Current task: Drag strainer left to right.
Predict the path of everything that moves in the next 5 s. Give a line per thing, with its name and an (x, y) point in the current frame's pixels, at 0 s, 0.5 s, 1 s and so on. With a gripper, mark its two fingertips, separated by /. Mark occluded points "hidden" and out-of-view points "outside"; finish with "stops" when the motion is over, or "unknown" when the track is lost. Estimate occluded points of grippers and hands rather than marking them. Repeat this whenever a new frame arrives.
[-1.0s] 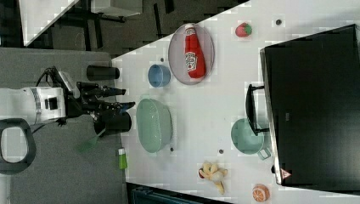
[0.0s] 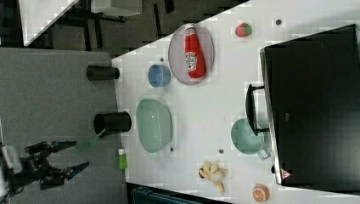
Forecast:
green oval strainer: (154, 125) (154, 125) (154, 125) (154, 125) (154, 125) (154, 125) (163, 125) (173, 125) (184, 125) (197, 126) (207, 126)
black robot gripper: (76, 143)/(89, 163) (99, 136)/(111, 155) (122, 129)/(133, 148) (148, 127)/(152, 146) (158, 124)/(160, 144) (159, 120)/(161, 143) (168, 118)/(170, 142) (179, 116)/(181, 141) (192, 115)/(194, 140) (206, 113)/(209, 139) (218, 112)/(221, 139)

